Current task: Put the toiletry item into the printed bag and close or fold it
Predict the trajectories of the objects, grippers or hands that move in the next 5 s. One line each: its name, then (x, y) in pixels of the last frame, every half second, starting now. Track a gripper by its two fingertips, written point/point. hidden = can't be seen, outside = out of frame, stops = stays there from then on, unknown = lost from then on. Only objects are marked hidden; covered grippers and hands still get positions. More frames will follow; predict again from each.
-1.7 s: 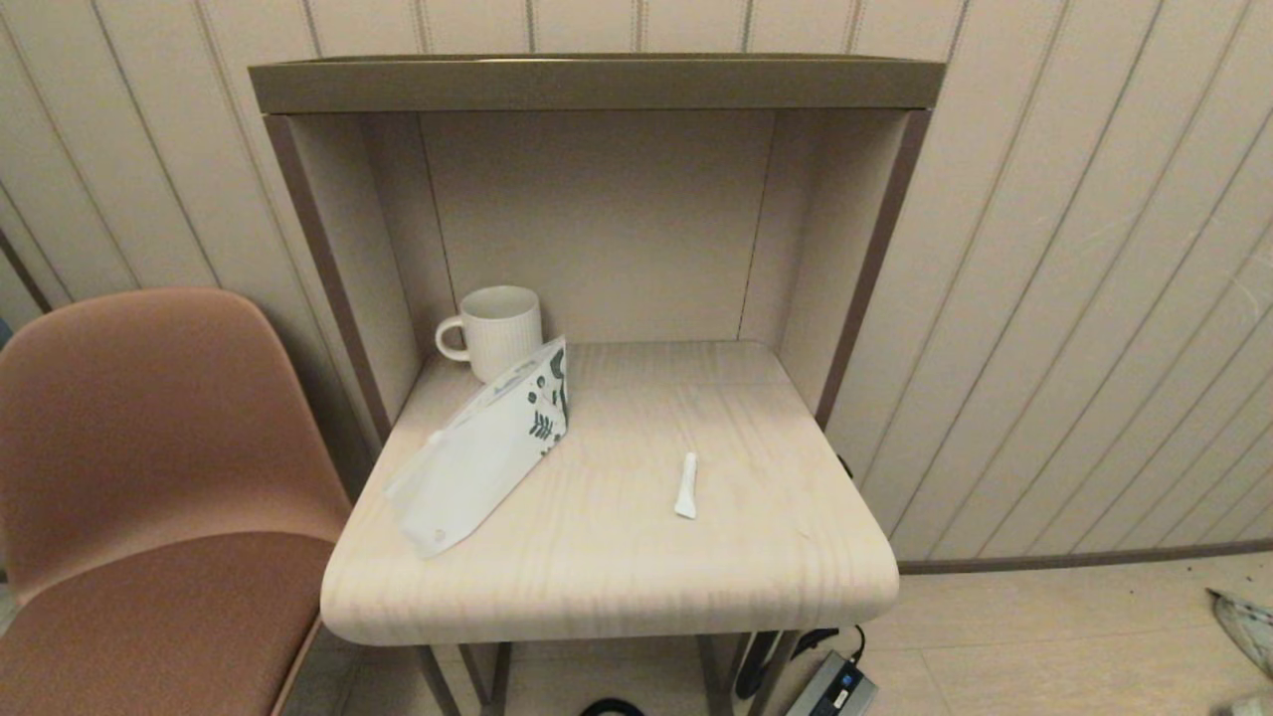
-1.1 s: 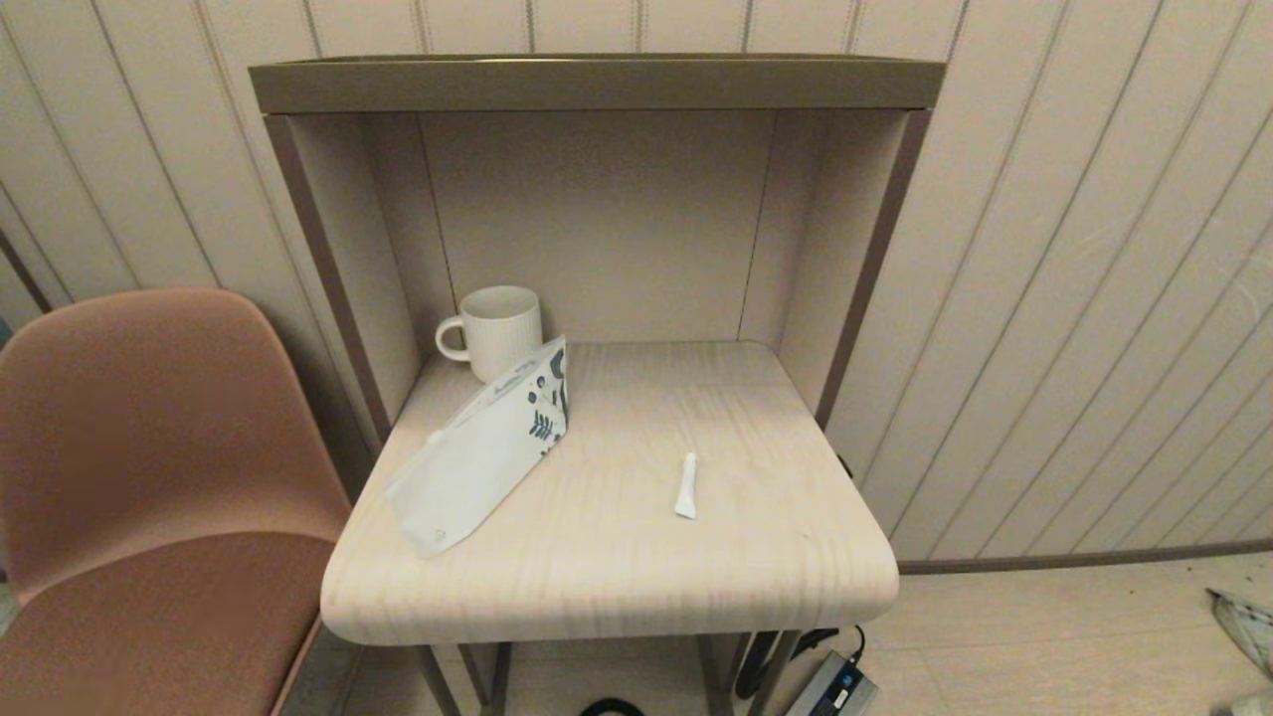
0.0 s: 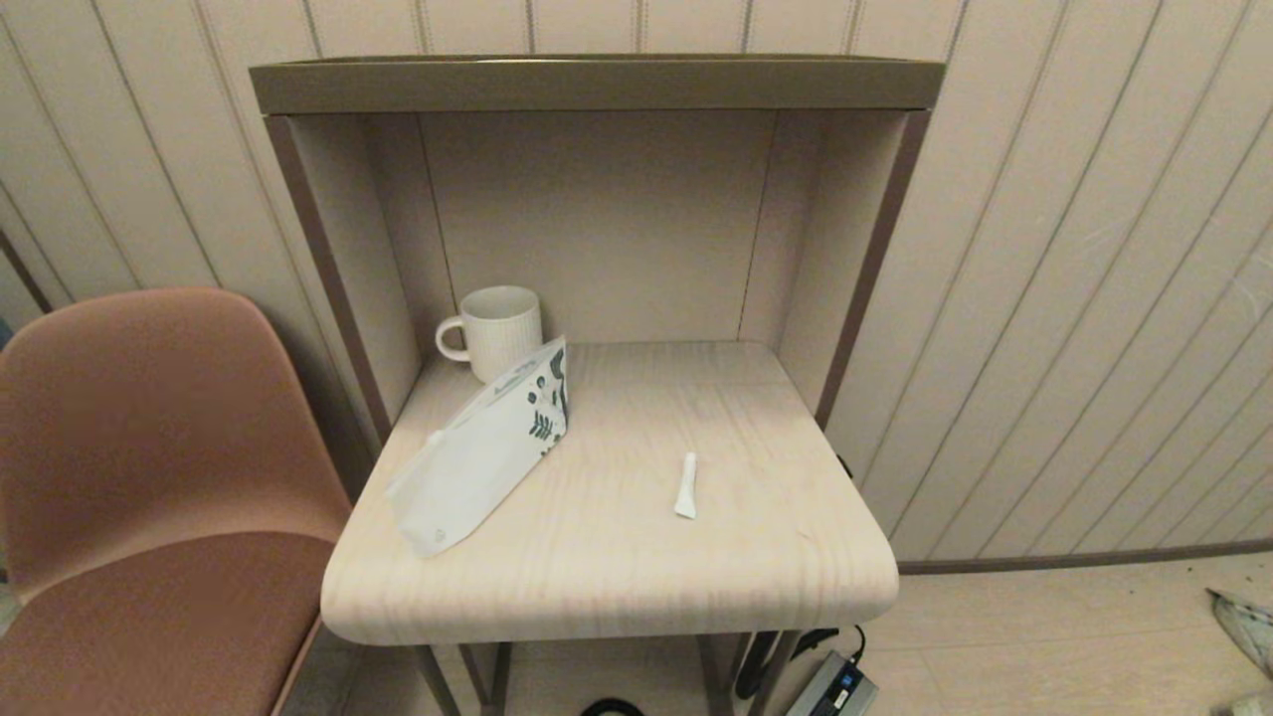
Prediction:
robot's left gripper: outside (48, 578)/(50, 579) (294, 486)/(295, 486) (347, 494)/(361, 507) (273, 504)/(319, 545) (330, 487)/(389, 524) (395, 486)/(457, 525) (406, 499)/(469, 537) (413, 501)/(476, 539) (418, 482)/(482, 519) (435, 477)/(475, 498)
robot's right gripper: outside outside (1146, 467)/(1147, 465) (1072, 418)/(1087, 405) (1094, 451)/(1122, 414) (1072, 392)/(1110, 361) (1039, 373)/(1085, 346) (1009, 375)/(1058, 349) (1001, 378)/(1051, 353) stops

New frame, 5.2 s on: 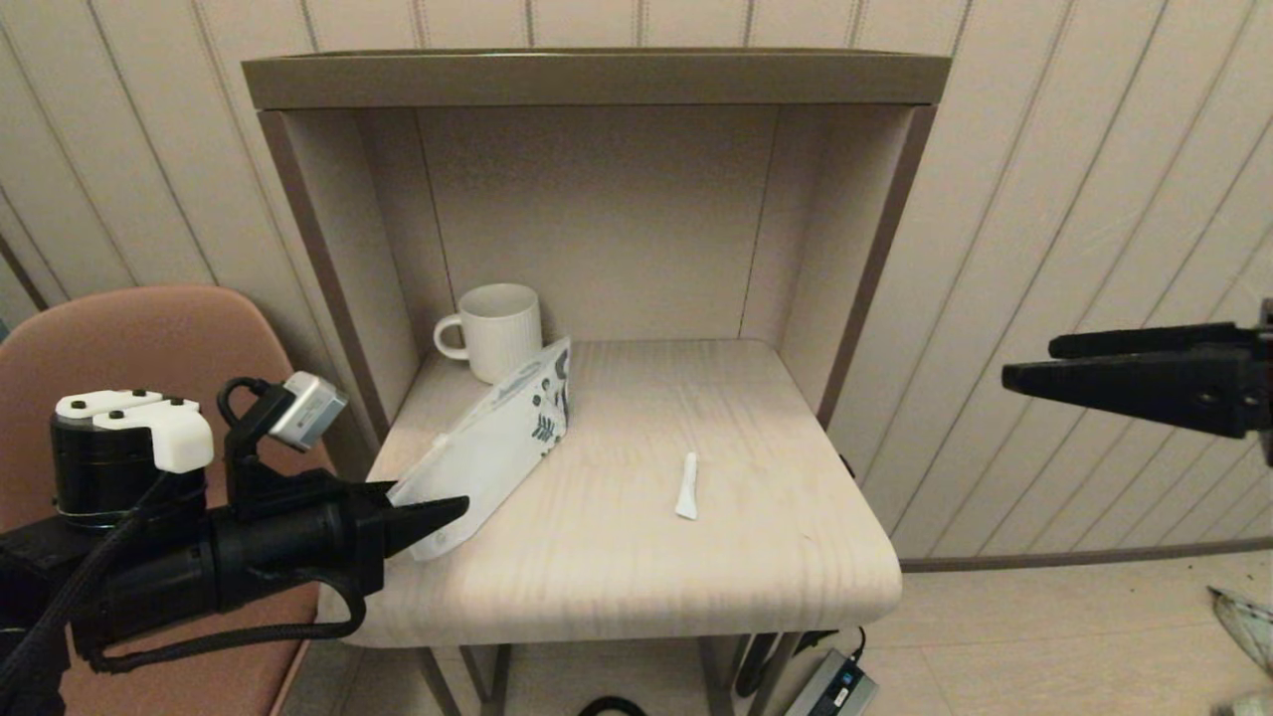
white zip bag with leaf print: (485, 450) (497, 458) (496, 459) (498, 453) (506, 426) (541, 454) (656, 566) (753, 672) (723, 614) (731, 568) (757, 580)
robot's left gripper: (443, 483)/(468, 497) (455, 494)/(457, 494) (455, 497)/(456, 498) (451, 495)/(452, 497) (447, 468)/(448, 470) (439, 491)/(439, 493) (483, 586)/(482, 591) (559, 645)/(558, 649) (566, 605)/(566, 609) (568, 572)/(568, 576) (580, 588)/(579, 592)
robot's right gripper: (991, 382)/(1039, 354) (988, 390)/(1035, 361) (984, 397)/(1032, 367) (982, 399)/(1030, 370) (981, 407)/(1029, 376) (965, 425)/(991, 388) (966, 474)/(931, 420) (917, 561)/(865, 457) (1006, 498)/(939, 408) (1026, 593)/(914, 467) (970, 691)/(846, 504)

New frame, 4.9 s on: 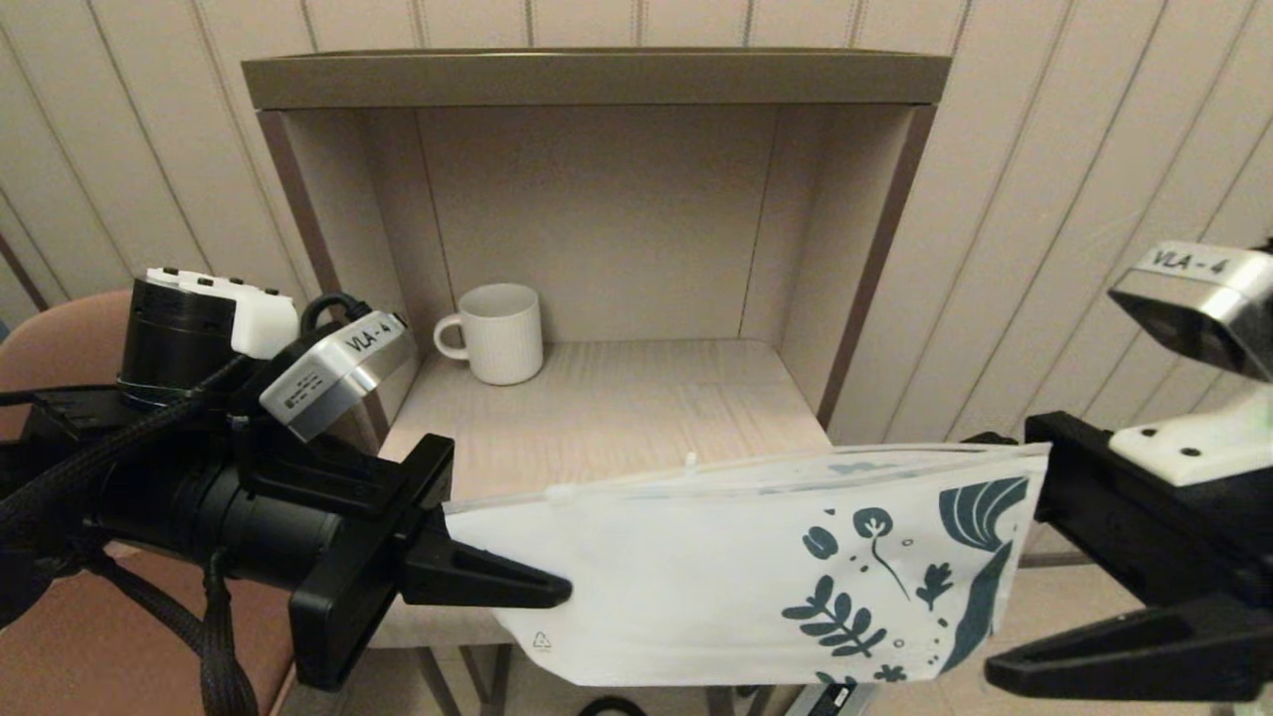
white zip bag with leaf print: (754, 573) (775, 628) (768, 625) (758, 610) (768, 615) (773, 643) (771, 622) (769, 599) (766, 575) (738, 528) (726, 522)
robot's left gripper: (578, 581)/(577, 586) (594, 620)/(593, 624) (596, 619)/(596, 623) (596, 621)/(595, 625) (598, 614)/(596, 625) (604, 538)/(585, 659) (597, 487)/(570, 650) (603, 463)/(576, 641) (602, 441)/(568, 599) (593, 421)/(566, 559) (597, 418)/(573, 549)
robot's right gripper: (981, 681)/(857, 499) (892, 692)/(814, 510) (877, 650)/(830, 532) (855, 587)/(852, 580) (872, 593)/(869, 586) (872, 624)/(869, 617) (860, 656)/(857, 648) (840, 600)/(838, 592) (839, 571)/(838, 564) (805, 518)/(804, 512) (798, 518)/(797, 512)

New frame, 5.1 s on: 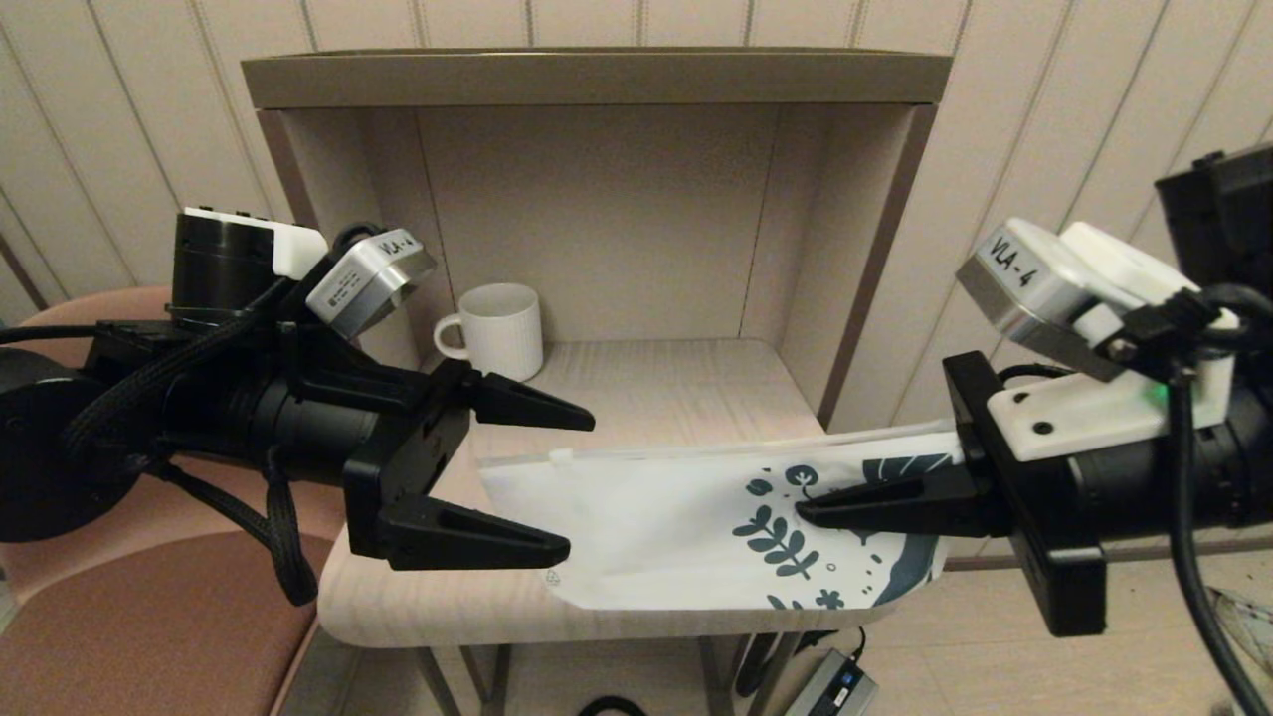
white zip bag with leaf print: (724, 523) (716, 524) (713, 530) (707, 527) (729, 511) (743, 515) (760, 501) (784, 496) (772, 497) (720, 503) (726, 493)
robot's left gripper: (597, 417)/(573, 548) (592, 432)/(575, 515) (584, 468)/(583, 473) (577, 464)/(576, 469) (576, 464)/(575, 469) (576, 465)/(575, 470) (568, 462)/(567, 467) stops
robot's right gripper: (797, 518)/(797, 512) (791, 516)/(791, 509) (781, 528)/(781, 521) (785, 523)/(784, 517) (807, 497)/(806, 490) (821, 491)/(820, 485) (837, 472)/(837, 466) (862, 462)/(862, 456) (836, 478)/(836, 472) (775, 488)/(774, 482) (787, 474)/(787, 468)

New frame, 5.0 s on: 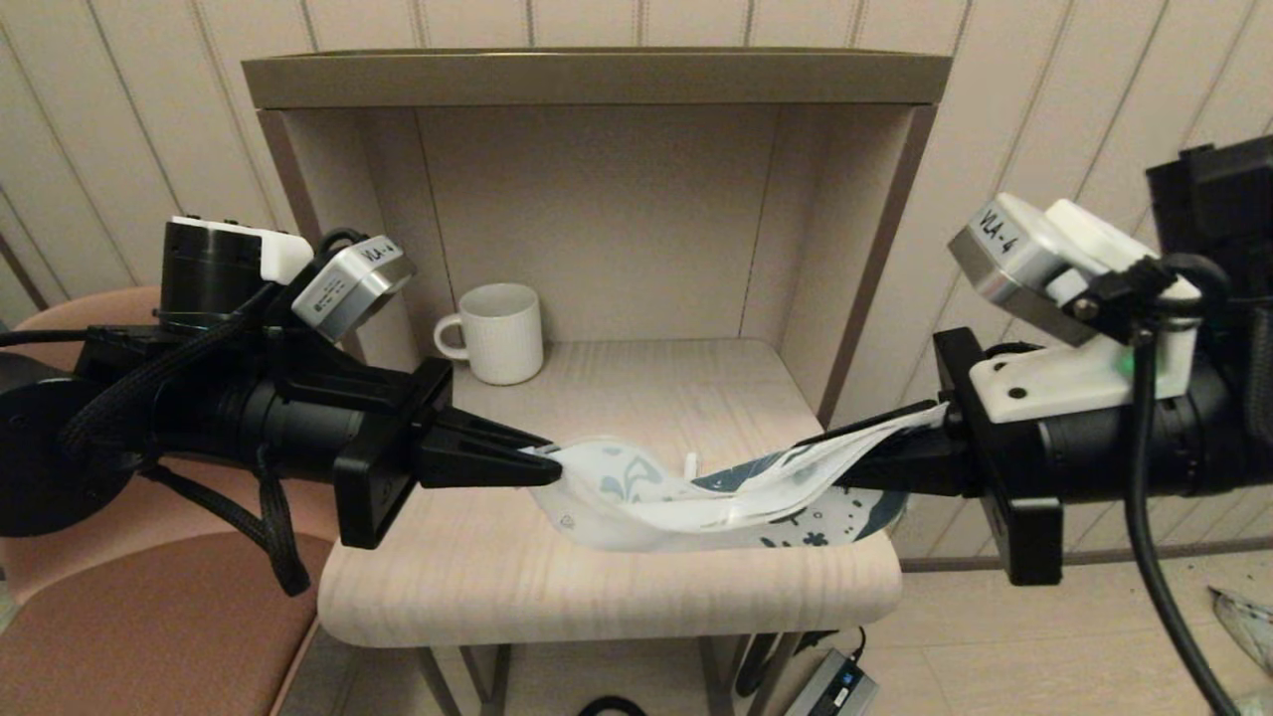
white zip bag with leaf print: (726, 493) (742, 469) (765, 458) (843, 403) (931, 349) (990, 321) (1012, 320) (1022, 328) (1032, 336) (1026, 348) (965, 381)
small white toothpaste tube: (686, 487) hidden hidden (686, 487) (686, 487) (686, 487) (686, 487) (686, 487) (686, 487) (696, 476) (646, 402)
robot's left gripper: (566, 457)/(565, 462) (560, 439)/(559, 443) (565, 414)/(554, 477) (512, 339)/(508, 397) (551, 394)/(578, 433) (659, 427)/(661, 428) (662, 425)/(710, 446) (652, 454)/(728, 491) (667, 468)/(720, 496) (708, 475)/(710, 476) (663, 386)/(665, 386)
robot's right gripper: (787, 474)/(787, 468) (808, 452)/(808, 447) (808, 464)/(808, 458) (877, 412)/(877, 408) (995, 343)/(996, 339) (1050, 320)/(1050, 316) (1072, 325)/(1072, 321) (1084, 333)/(1084, 329) (1097, 341)/(1096, 338) (1089, 348)/(1089, 345) (1026, 401)/(1026, 398)

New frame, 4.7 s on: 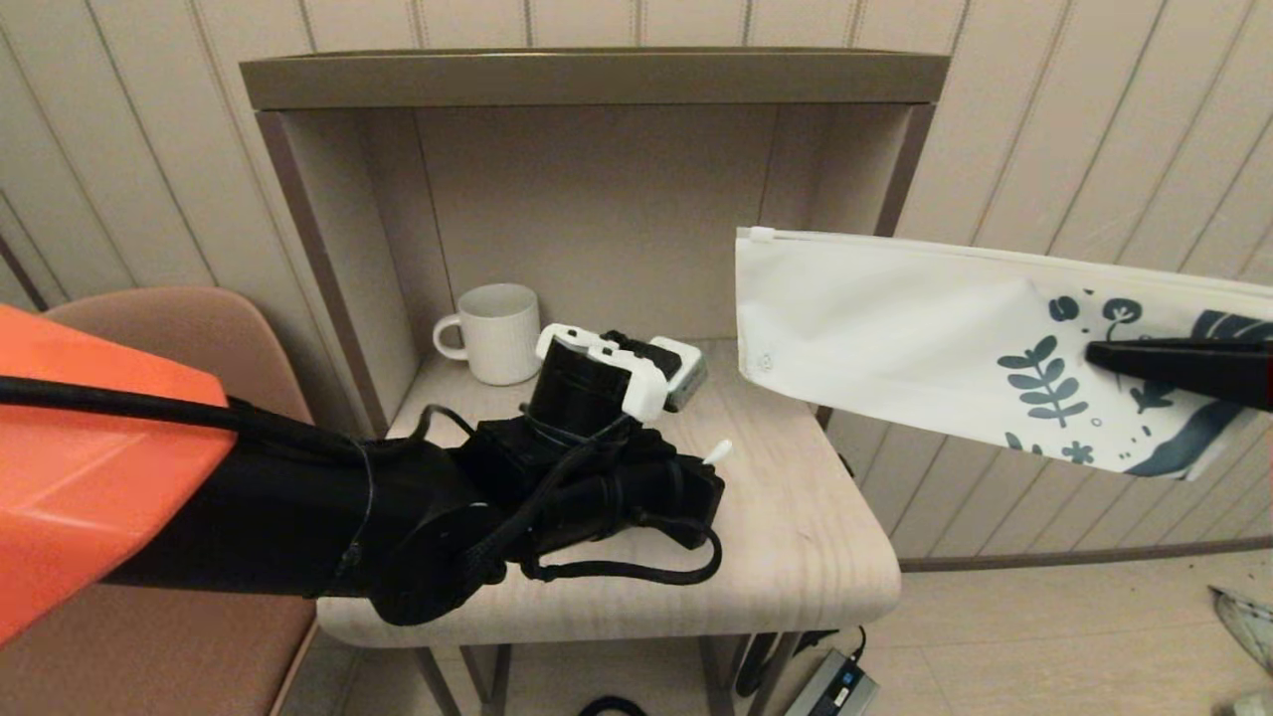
white zip bag with leaf print: (1022, 352) (936, 396) (852, 436) (812, 450) (792, 461) (780, 475) (771, 486) (766, 502) (759, 525) (748, 539) (731, 546)
small white toothpaste tube: (700, 471) (619, 368) (550, 278) (606, 331) (675, 405) (691, 441) (705, 473) (711, 493) (704, 481) (678, 440) (665, 428)
robot's left gripper: (713, 464)/(715, 466) (605, 321)/(607, 322) (556, 270)/(558, 270) (600, 295)/(602, 296) (692, 406)/(693, 407) (706, 448)/(707, 450) (719, 465)/(720, 468) (727, 494)/(728, 496) (718, 466)/(719, 468) (695, 452)/(696, 454) (661, 399)/(661, 402)
robot's right gripper: (1082, 354)/(1081, 351) (996, 435)/(996, 431) (900, 430)/(900, 425) (863, 447)/(864, 442) (839, 460)/(841, 455) (826, 466)/(828, 461) (813, 480)/(815, 475) (812, 481)/(813, 476) (804, 518)/(805, 513) (797, 544)/(798, 538) (792, 553)/(793, 546)

